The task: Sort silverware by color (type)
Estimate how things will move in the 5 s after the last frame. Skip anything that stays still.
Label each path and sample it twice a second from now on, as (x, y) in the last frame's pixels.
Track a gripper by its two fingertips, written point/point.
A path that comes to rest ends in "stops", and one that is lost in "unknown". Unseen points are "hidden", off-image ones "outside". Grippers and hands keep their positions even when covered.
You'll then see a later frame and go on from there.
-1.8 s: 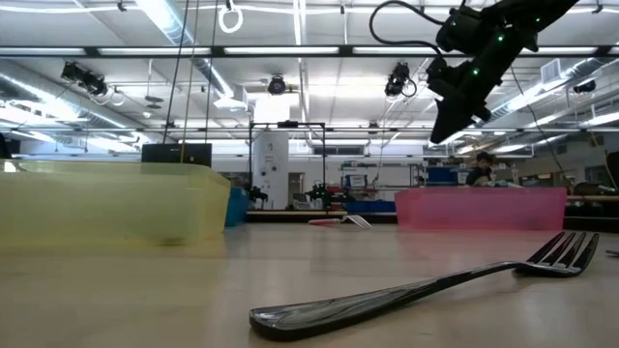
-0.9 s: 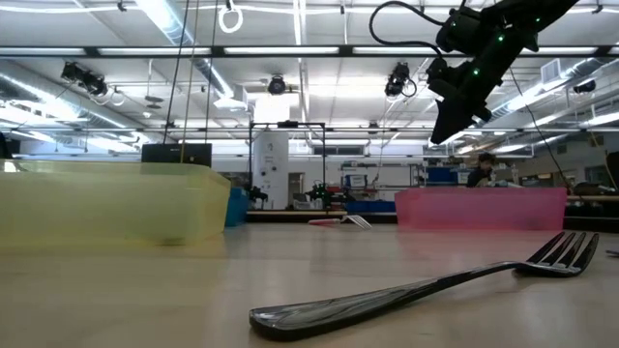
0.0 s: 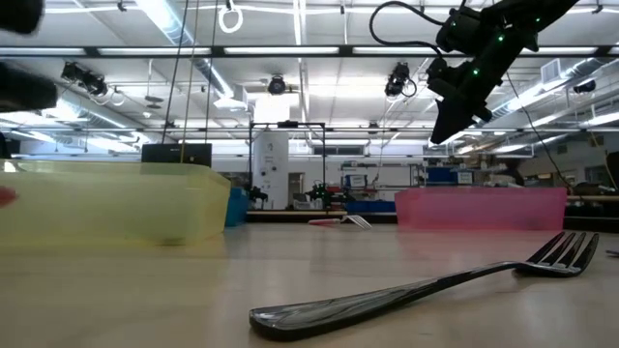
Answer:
red-handled utensil: (4, 197) (39, 84) (161, 87) (190, 113) hidden hidden hidden hidden hidden hidden hidden
robot's left gripper: outside outside (154, 86)/(154, 86) (180, 119)/(180, 119) (176, 159)/(176, 159) (167, 189)/(167, 189) (164, 201)/(165, 201) (207, 169)/(208, 169) (258, 135)/(258, 134) (264, 126)/(262, 124) (265, 118)/(263, 115)
robot's right gripper: (433, 142)/(437, 143) (433, 142)/(437, 143) (433, 142)/(437, 143) (433, 142)/(437, 143) (437, 145)/(441, 146) (442, 147)/(445, 148) (447, 150)/(451, 151) (445, 148)/(447, 151) (532, 146)/(531, 156) (617, 161)/(608, 171) outside

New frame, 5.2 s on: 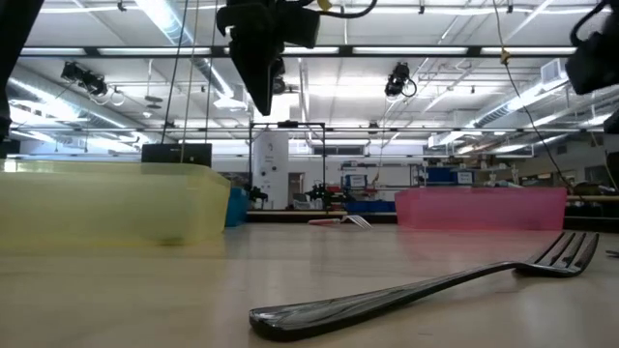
silver metal utensil: (614, 253) (614, 253) (612, 252) (576, 230) (503, 192) (471, 171) hidden hidden hidden hidden hidden
robot's left gripper: (265, 115)/(262, 112) (264, 110)/(260, 106) (265, 110)/(260, 107) (257, 124)/(253, 122) (248, 134)/(246, 133) (254, 135)/(253, 134) (263, 134)/(262, 133) (276, 131)/(275, 130) (303, 116)/(304, 112) (340, 63)/(344, 50) (409, 58)/(421, 38)
robot's right gripper: outside outside outside outside (493, 195)/(493, 195) (450, 154)/(450, 154) (481, 187)/(482, 187) (493, 212)/(493, 210) (484, 183)/(486, 182) (482, 154)/(484, 155) (493, 149)/(494, 151)

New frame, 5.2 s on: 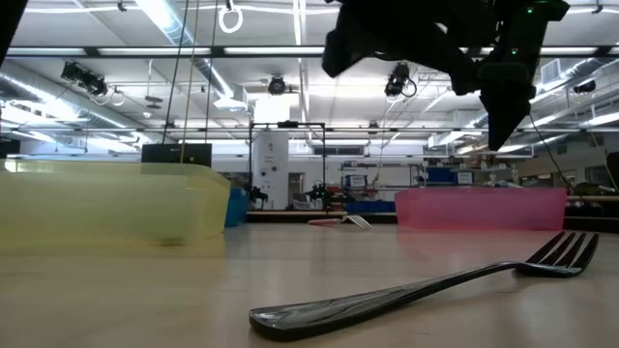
dark metal fork: (426, 287) (426, 287) (426, 287) (426, 287) (426, 287) (425, 287) (409, 262) (346, 144) (276, 59) (179, 105) hidden
robot's left gripper: (454, 66)/(475, 41) (506, 118)/(542, 90) (520, 98)/(565, 58) (517, 98)/(565, 59) (487, 196)/(525, 187) (474, 260)/(512, 260) (444, 301)/(456, 305) (419, 176)/(419, 176) (279, 63)/(279, 63) (176, 104)/(176, 105) (145, 180)/(145, 180)
robot's right gripper: (493, 149)/(495, 150) (492, 149)/(494, 150) (488, 148)/(490, 150) (487, 148)/(490, 150) (486, 148)/(489, 149) (485, 147)/(488, 149) (485, 147)/(487, 149) (482, 147)/(485, 149) (476, 144)/(477, 147) (445, 133)/(447, 136) (428, 124)/(430, 127)

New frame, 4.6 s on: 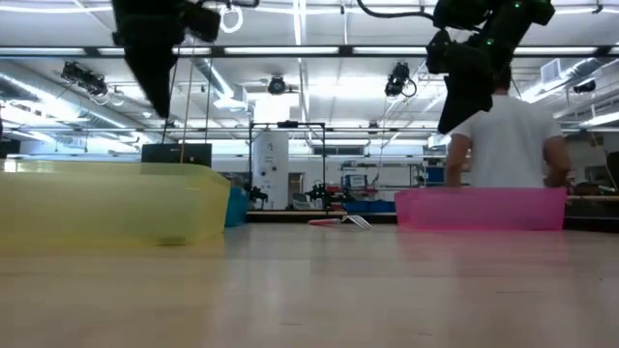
robot's left gripper: (166, 115)/(166, 115) (136, 190)/(136, 190) (131, 197)/(131, 197) (135, 198)/(133, 200) (141, 197)/(140, 199) (158, 189)/(157, 188) (204, 172)/(204, 167) (208, 206)/(207, 200) (154, 215)/(145, 209) (183, 190)/(175, 186) (196, 139)/(193, 139)
robot's right gripper: (441, 131)/(443, 134) (428, 124)/(430, 127) (417, 118)/(419, 120) (372, 124)/(375, 126) (334, 158)/(340, 160) (328, 191)/(335, 192) (331, 195)/(337, 196) (328, 192)/(335, 193) (329, 193)/(336, 194) (328, 191)/(335, 193) (333, 206)/(341, 207)

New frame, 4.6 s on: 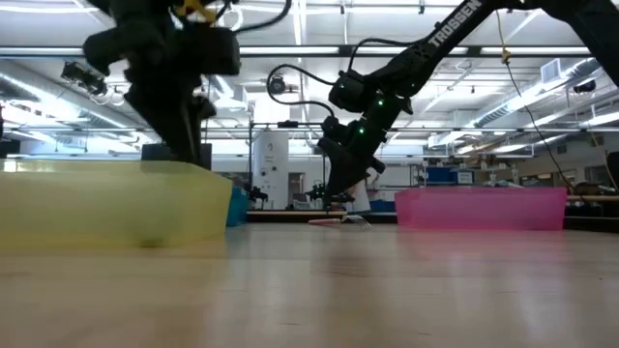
pink-handled fork: (339, 221) (339, 221) (339, 221) (339, 220) (335, 185) (328, 108) (336, 75) (342, 62) (338, 55) (336, 55) (333, 61)
robot's left gripper: (195, 169)/(188, 165) (197, 134)/(194, 134) (199, 131)/(198, 132) (198, 132)/(198, 133) (218, 124)/(219, 124) (238, 114)/(241, 113) (287, 99)/(294, 96) (311, 58)/(318, 49) (311, 42)/(317, 32) (313, 38)/(317, 33) (315, 34)/(316, 32)
robot's right gripper: (328, 192)/(335, 194) (333, 206)/(341, 207) (328, 219)/(336, 219) (331, 225)/(334, 224) (324, 188)/(327, 189) (320, 108)/(321, 109) (325, 69)/(326, 71) (335, 64)/(336, 62) (329, 55)/(330, 53) stops

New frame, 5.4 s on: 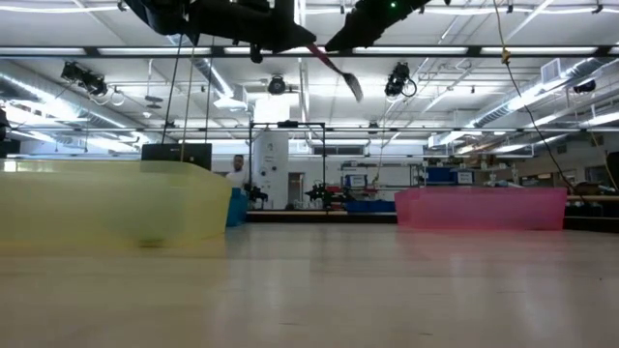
pink-handled fork: (331, 65) (281, 109) (200, 147) (158, 161) (157, 174) hidden hidden hidden hidden hidden hidden
robot's left gripper: (314, 38)/(315, 37) (279, 76)/(280, 75) (212, 119)/(213, 120) (166, 142)/(167, 143) (170, 166)/(171, 168) (183, 161)/(185, 166) (221, 108)/(226, 111) (194, 48)/(198, 44) (186, 74)/(188, 68) (183, 98)/(181, 94) (180, 100)/(176, 98)
robot's right gripper: (326, 50)/(329, 47) (338, 60)/(342, 55) (342, 64)/(347, 59) (342, 64)/(347, 59) (343, 64)/(347, 59) (350, 67)/(355, 62) (358, 57)/(364, 52) outside (454, 2)/(443, 15) (485, 66)/(469, 79) (509, 94)/(488, 105)

